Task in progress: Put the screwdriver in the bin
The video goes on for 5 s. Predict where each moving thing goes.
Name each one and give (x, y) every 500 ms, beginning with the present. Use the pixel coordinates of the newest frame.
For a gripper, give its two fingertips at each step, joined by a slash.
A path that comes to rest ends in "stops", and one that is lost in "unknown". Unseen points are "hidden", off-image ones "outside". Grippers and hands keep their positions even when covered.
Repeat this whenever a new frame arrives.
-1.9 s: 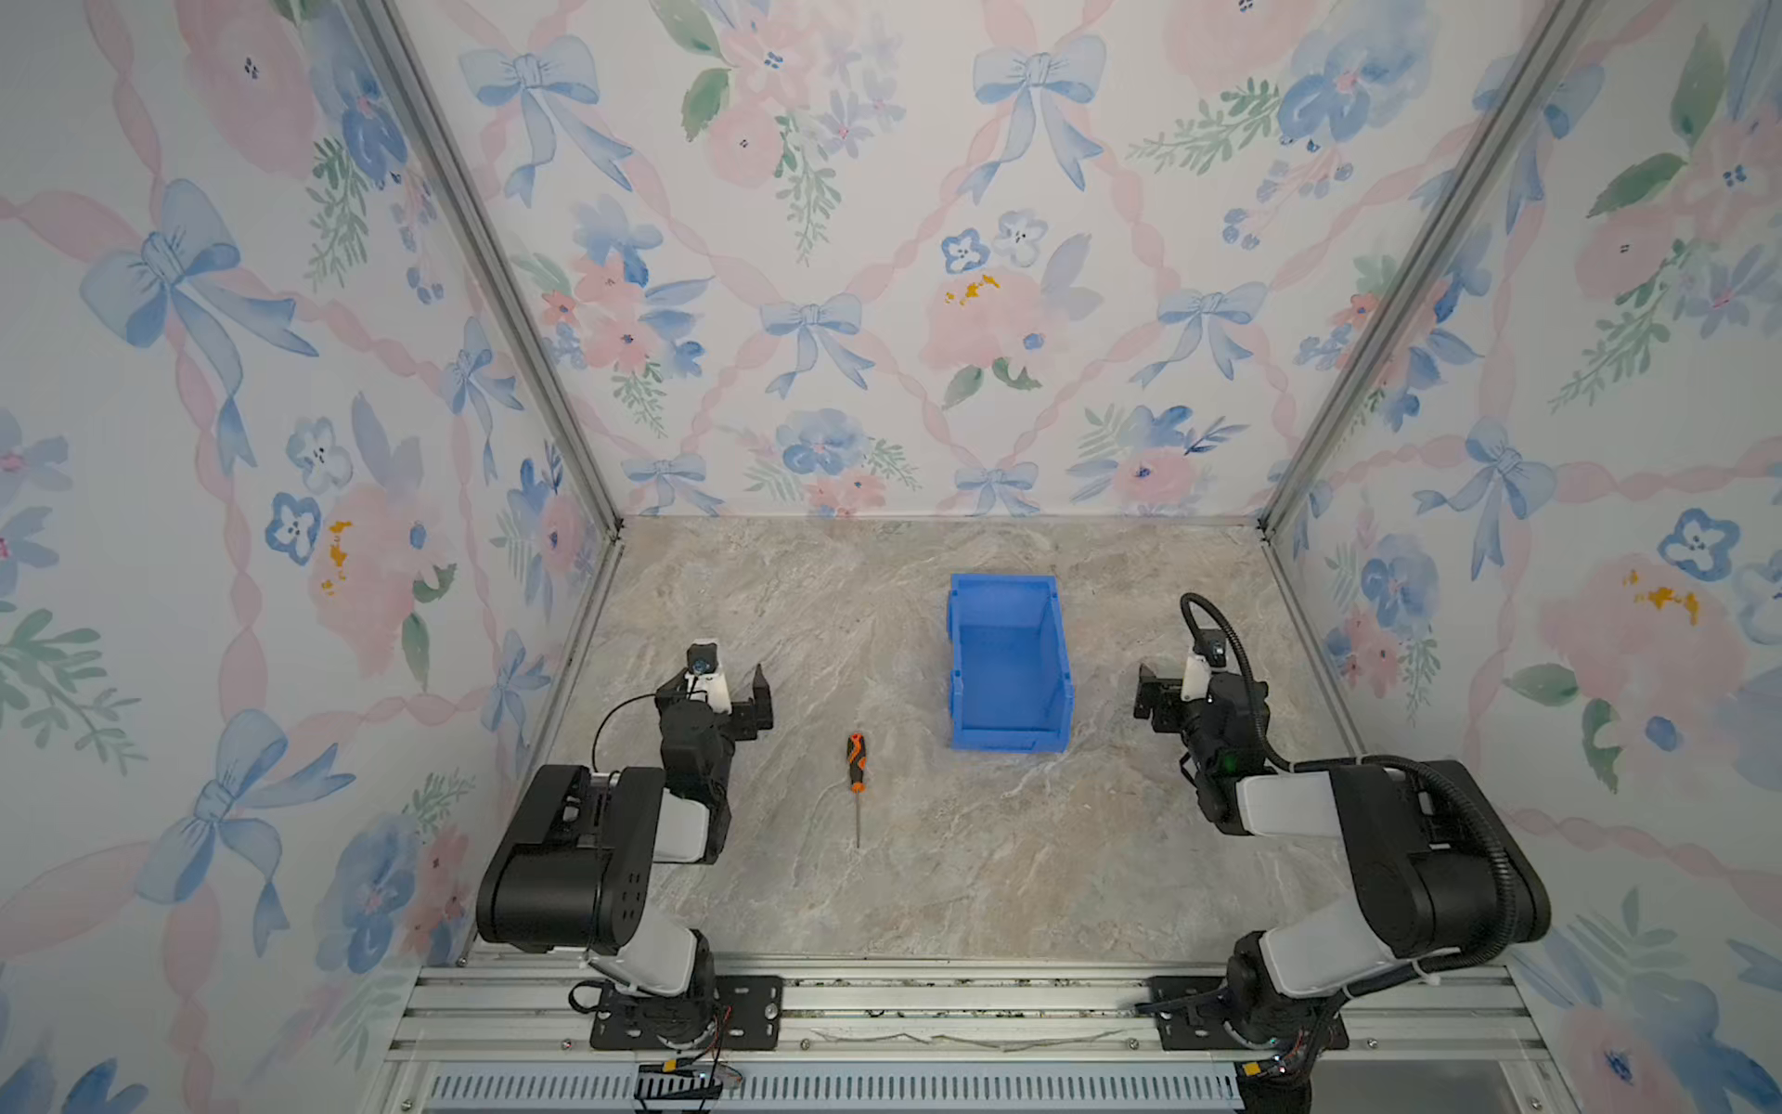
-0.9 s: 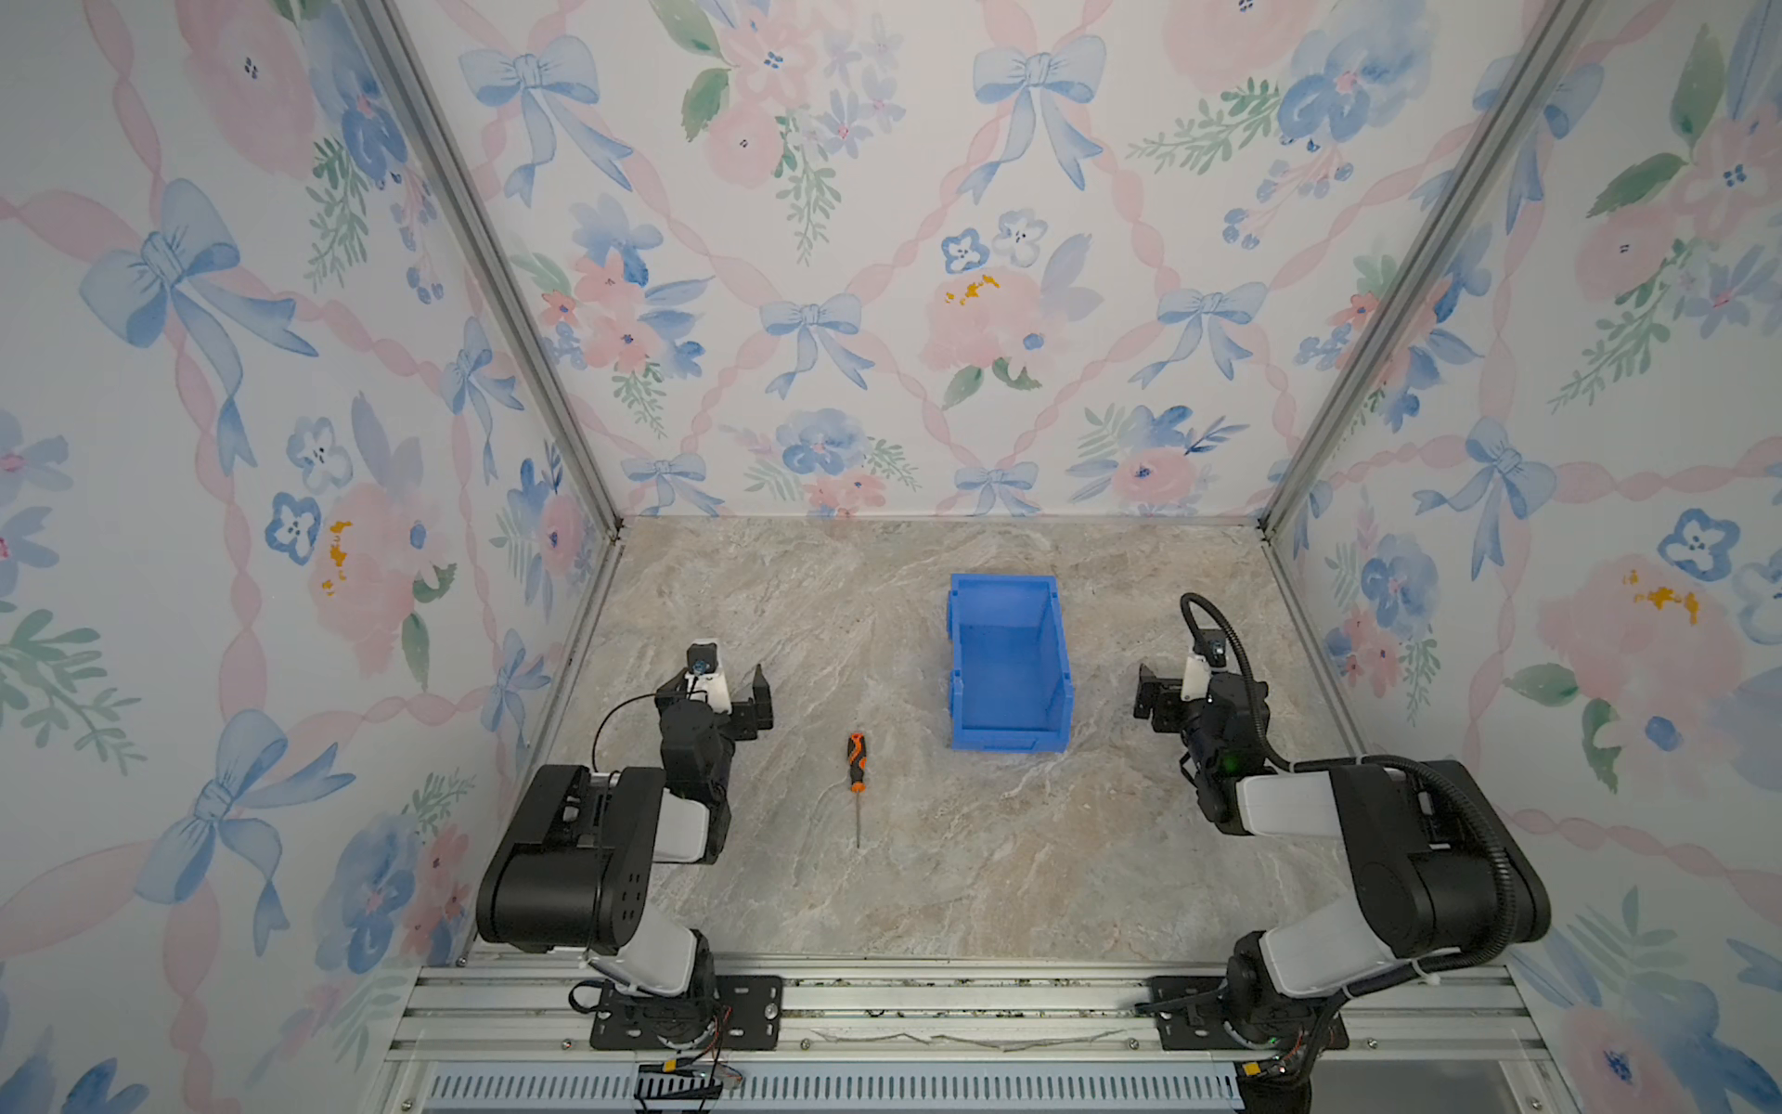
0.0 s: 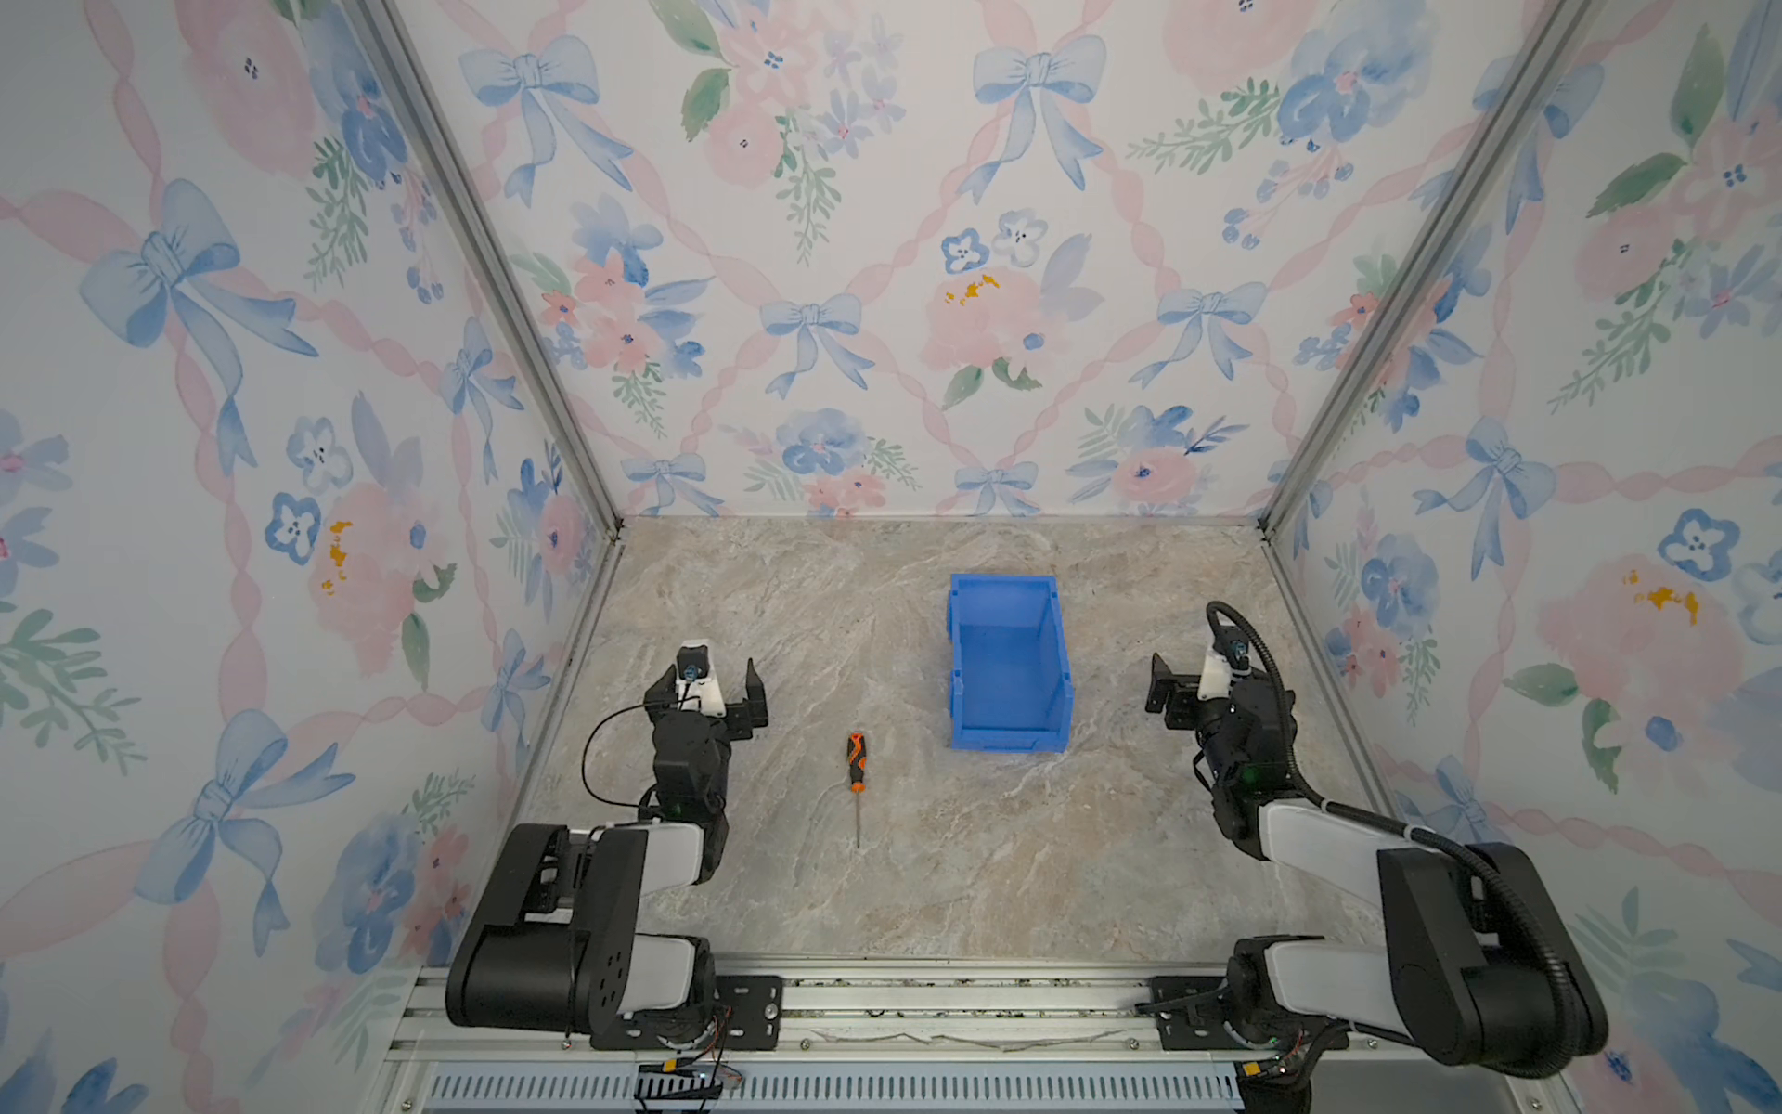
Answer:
orange and black screwdriver: (858, 780) (858, 780) (858, 780) (858, 780) (858, 780) (858, 780) (856, 780) (859, 780) (878, 762) (945, 706) (1004, 670)
robot's left gripper: (673, 667)/(743, 659) (667, 683)/(737, 672) (668, 663)/(736, 641) (768, 707)/(832, 692) (812, 751)/(872, 737) (827, 758)/(873, 748) (840, 754)/(868, 748) (851, 754)/(862, 751) (870, 736)/(881, 733) (944, 661)/(956, 659) (1005, 632)/(1018, 631)
robot's right gripper: (1155, 658)/(1226, 659) (1159, 682)/(1231, 684) (1150, 658)/(1230, 659) (1140, 684)/(1220, 695) (1093, 715)/(1167, 716) (1082, 725)/(1153, 722) (1091, 721)/(1164, 714) (1112, 713)/(1184, 706) stops

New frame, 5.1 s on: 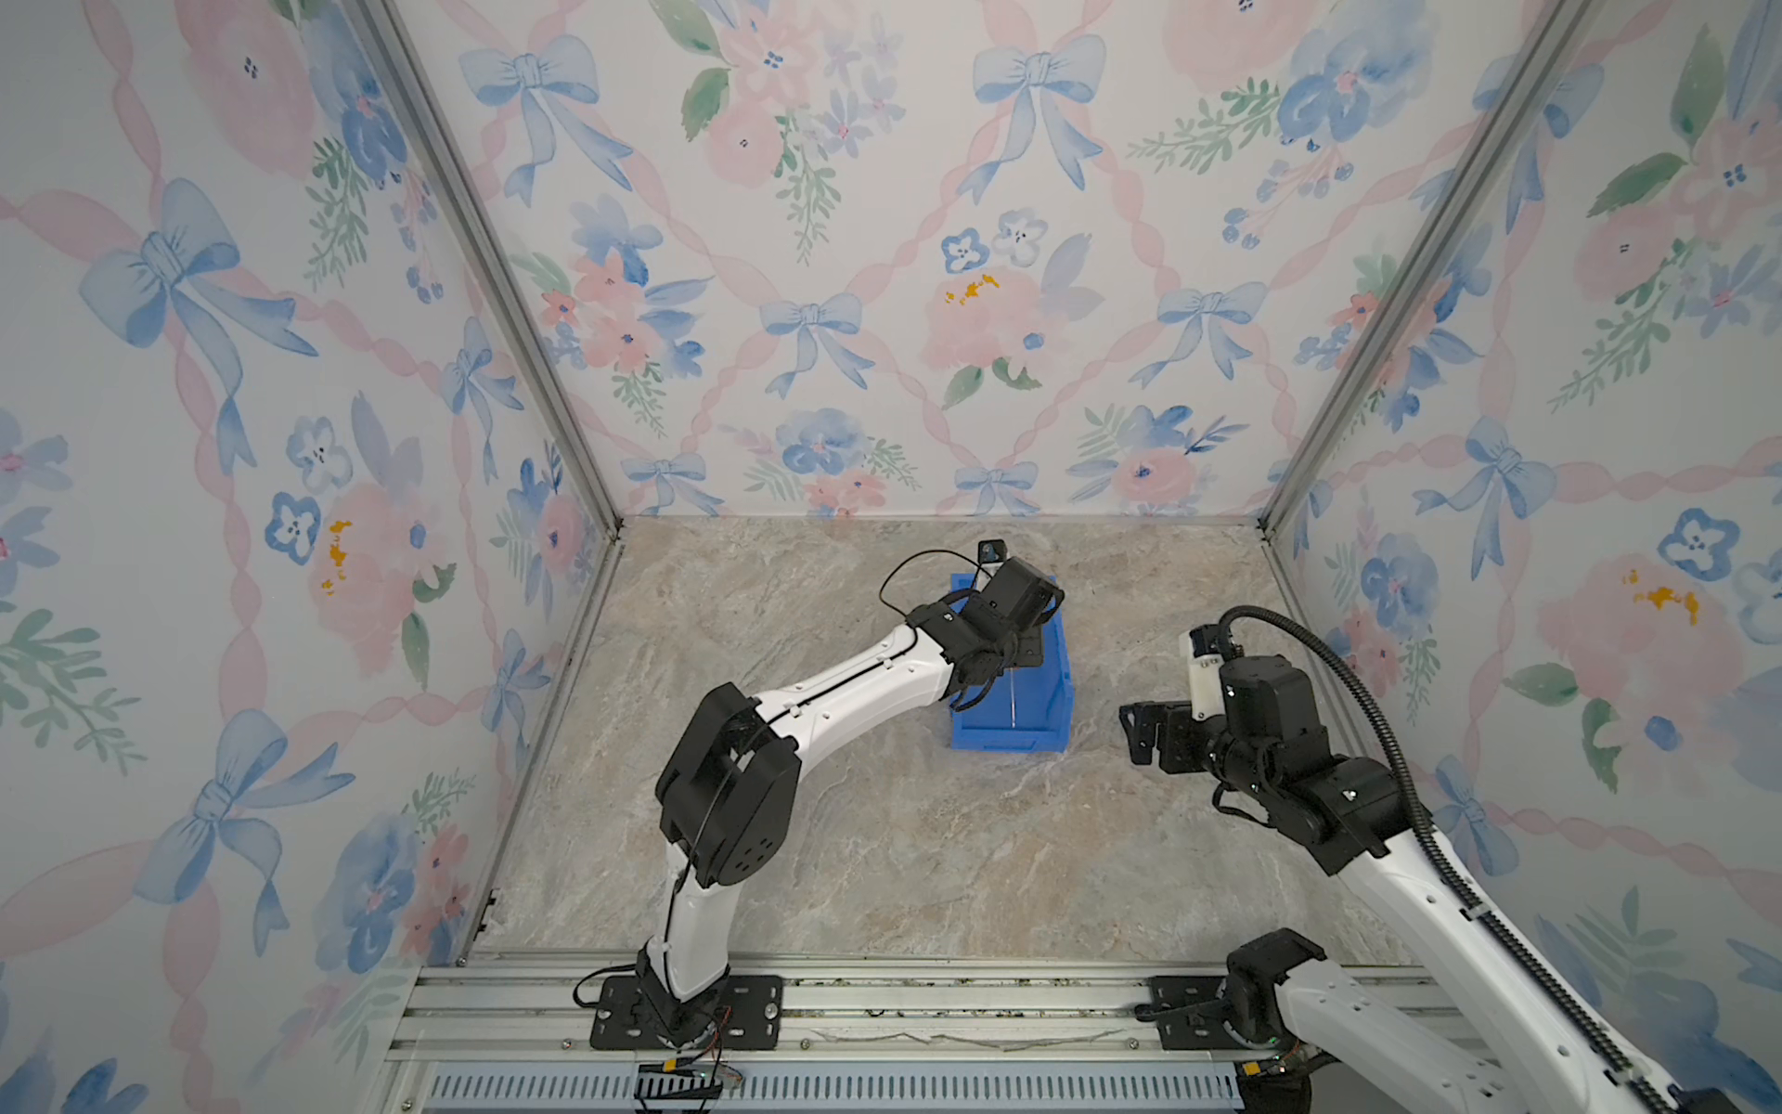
robot's left gripper: (1009, 629)/(1022, 628) (1010, 631)/(1021, 630) (1000, 641)/(1011, 640) (999, 650)/(1010, 649) (999, 652)/(1011, 651) (996, 652)/(1017, 650) (1003, 626)/(1048, 624) (899, 666)/(968, 665) (737, 681)/(806, 663) (670, 711)/(740, 686) (663, 725)/(733, 706)
robot's right gripper: (1123, 712)/(1196, 708) (1126, 715)/(1200, 712) (1127, 716)/(1201, 713) (1129, 715)/(1203, 712) (1131, 714)/(1206, 712) (1134, 713)/(1208, 711) (1156, 705)/(1233, 708) (1177, 712)/(1252, 731) (1197, 728)/(1276, 747) (1189, 732)/(1270, 741) (1178, 741)/(1256, 745)

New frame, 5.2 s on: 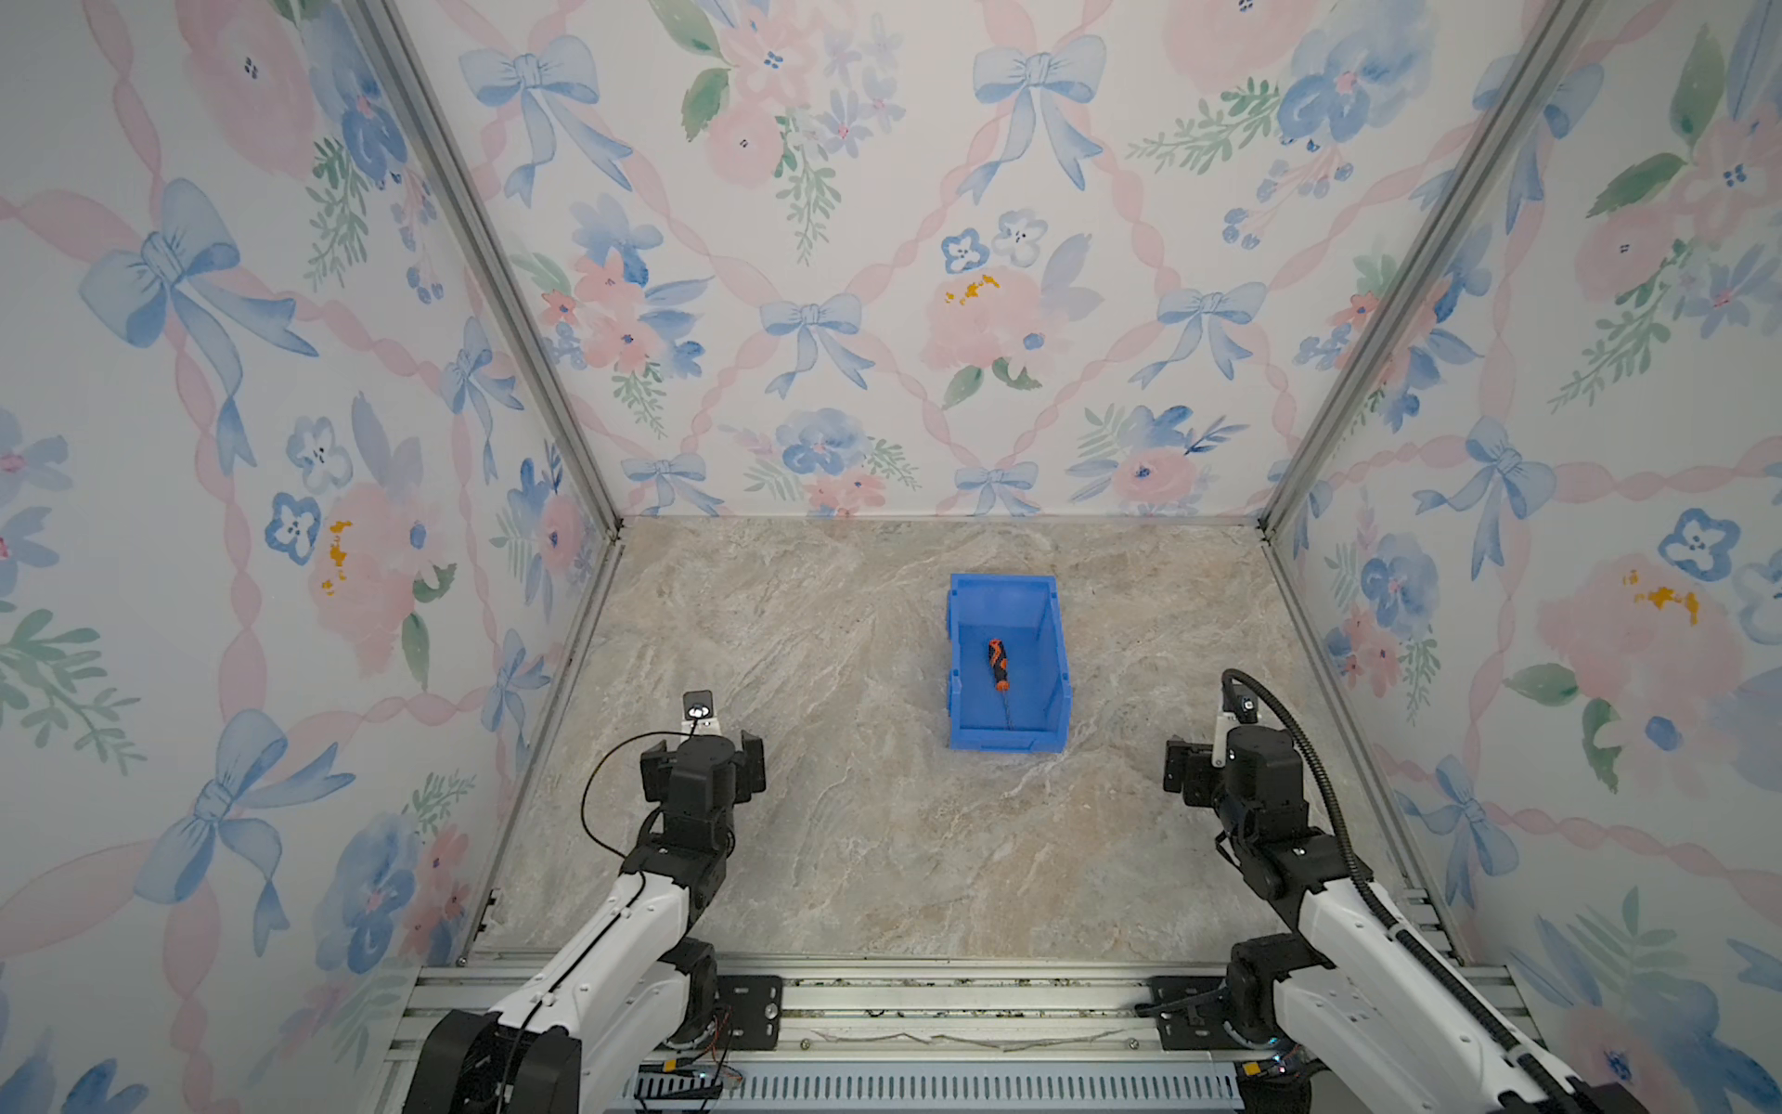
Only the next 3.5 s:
robot's left gripper: (664, 740)/(735, 726) (665, 720)/(734, 706) (679, 679)/(747, 670) stops
robot's right gripper: (1175, 740)/(1253, 745) (1167, 724)/(1242, 728) (1147, 670)/(1217, 673) stops

